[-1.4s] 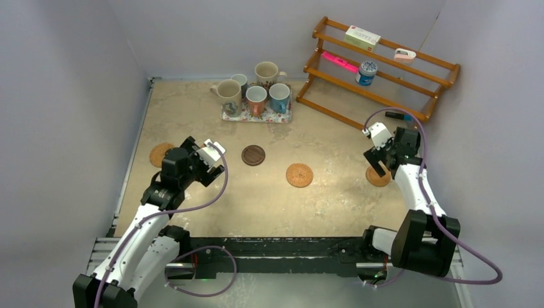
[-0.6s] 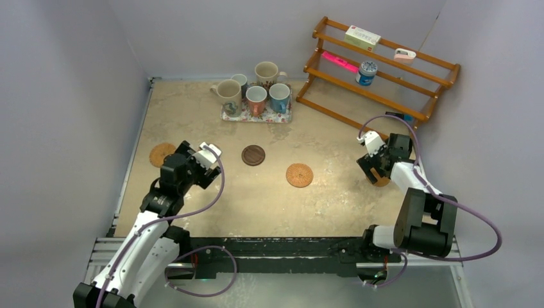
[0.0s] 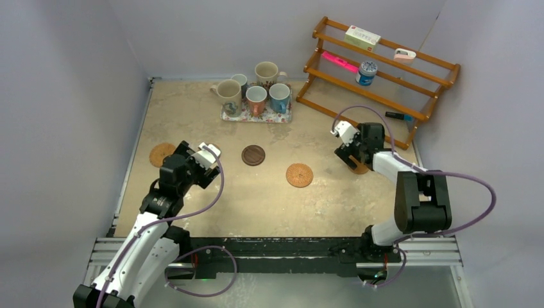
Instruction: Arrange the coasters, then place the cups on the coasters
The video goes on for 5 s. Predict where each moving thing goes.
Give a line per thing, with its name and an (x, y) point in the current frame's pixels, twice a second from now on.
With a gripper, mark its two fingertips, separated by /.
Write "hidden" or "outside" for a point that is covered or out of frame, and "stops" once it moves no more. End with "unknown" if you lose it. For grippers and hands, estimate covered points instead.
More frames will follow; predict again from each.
smooth light wooden coaster: (360, 164) (337, 163) (314, 161) (298, 160) (297, 160) (297, 160) (297, 159) (297, 156) stops
robot's right gripper: (348, 159)/(363, 142) (321, 154)/(332, 135) (294, 162)/(302, 141) (288, 158)/(298, 139) (288, 154)/(300, 136) (293, 153)/(306, 135) (299, 149)/(313, 132) (299, 146)/(313, 129) (300, 144)/(315, 128) (304, 150)/(318, 133) (303, 151)/(317, 133)

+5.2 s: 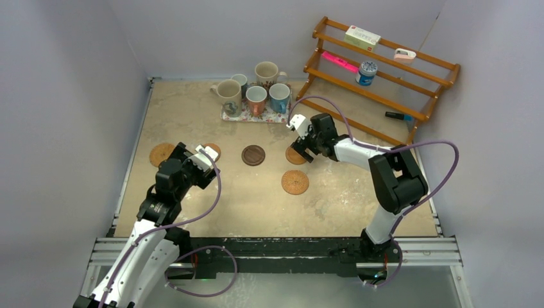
woven tan coaster: (295, 182) (295, 182) (295, 182) (295, 182) (295, 182) (295, 182) (295, 182) (295, 182) (296, 183) (305, 188) (327, 179)
robot's left gripper: (186, 150)/(208, 167) (186, 150)/(209, 167) (207, 142)/(223, 162) (237, 144)/(247, 167) (247, 145)/(254, 168) (247, 142)/(255, 164) (241, 127)/(254, 150) (194, 142)/(216, 160) (196, 148)/(217, 166) stops
robot's right gripper: (305, 153)/(319, 134) (306, 154)/(320, 136) (306, 146)/(321, 126) (312, 173)/(325, 152) (314, 170)/(328, 149) (314, 169)/(328, 148) (311, 174)/(322, 152) (297, 171)/(305, 149) (291, 175)/(298, 153) (300, 184)/(305, 160) (325, 174)/(337, 153)

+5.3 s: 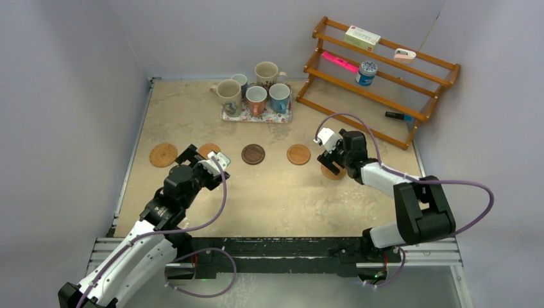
woven tan coaster: (334, 168) (341, 163) (345, 160) stops
robot's left gripper: (195, 148)/(217, 166) (195, 148)/(217, 166) (195, 149)/(217, 167) (195, 149)/(217, 167) (195, 149)/(217, 167) (195, 149)/(217, 167) (195, 149)/(217, 167) (195, 149)/(217, 167) (195, 148)/(216, 166) (200, 128)/(220, 148) (200, 93)/(219, 114)
robot's right gripper: (332, 162)/(347, 144) (340, 156)/(357, 140) (344, 154)/(362, 139) (345, 151)/(363, 136) (344, 151)/(362, 136) (343, 151)/(361, 136) (342, 151)/(360, 136) (345, 133)/(365, 118) (336, 134)/(357, 119) (332, 160)/(350, 140) (330, 168)/(346, 146)

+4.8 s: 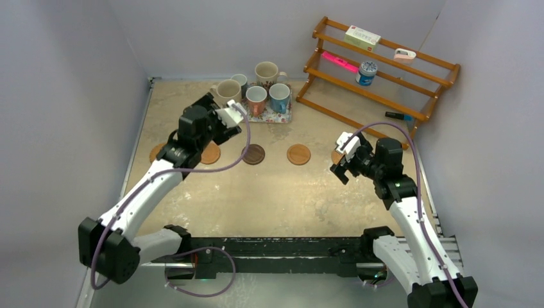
robot's left gripper: (205, 102)/(224, 123) (190, 76)/(209, 95) (203, 70)/(215, 89) (206, 70)/(214, 92) (213, 75)/(218, 95) (215, 90)/(218, 109) (214, 95)/(217, 113) (218, 92)/(222, 107) (220, 96)/(223, 107) (222, 100)/(223, 104) (222, 100)/(224, 103)
robot's right gripper: (331, 167)/(346, 145) (333, 169)/(350, 148) (337, 172)/(355, 153) (338, 174)/(357, 155) stops

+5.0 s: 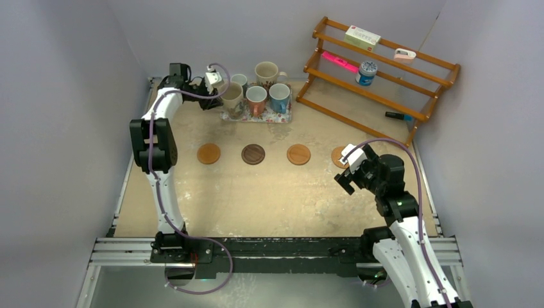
tall cream patterned mug: (232, 100) (222, 79) (202, 80) (176, 99) (167, 119) (166, 130) (163, 137) (159, 143) stops
robot's left gripper: (222, 100)/(224, 103) (217, 84)/(220, 87) (193, 82)/(197, 85) (161, 106)/(166, 108) (158, 128)/(162, 130) (152, 137)/(157, 139) (149, 148)/(153, 150) (149, 151)/(154, 152) stops
robot's right gripper: (340, 175)/(359, 156) (340, 177)/(359, 157) (341, 176)/(360, 157) (344, 172)/(366, 155) (338, 176)/(356, 157) (327, 170)/(343, 151) stops

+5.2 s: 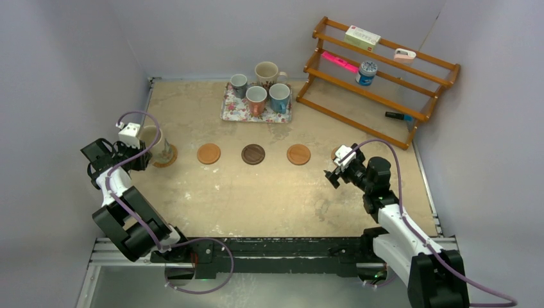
robot's left gripper: (146, 153)/(150, 154) (146, 153)/(150, 154) (146, 153)/(150, 154) (145, 151)/(151, 153) (142, 150)/(151, 152) (141, 150)/(152, 153) (137, 147)/(155, 153) (135, 142)/(158, 151) (127, 136)/(155, 146) (135, 145)/(163, 156) (144, 152)/(170, 162)
robot's right gripper: (324, 169)/(341, 150) (324, 170)/(341, 151) (324, 170)/(341, 151) (324, 170)/(341, 151) (324, 170)/(341, 151) (324, 170)/(340, 151) (324, 171)/(340, 152) (323, 173)/(339, 154) (322, 160)/(338, 141) (320, 118)/(337, 99) (314, 89)/(333, 72)

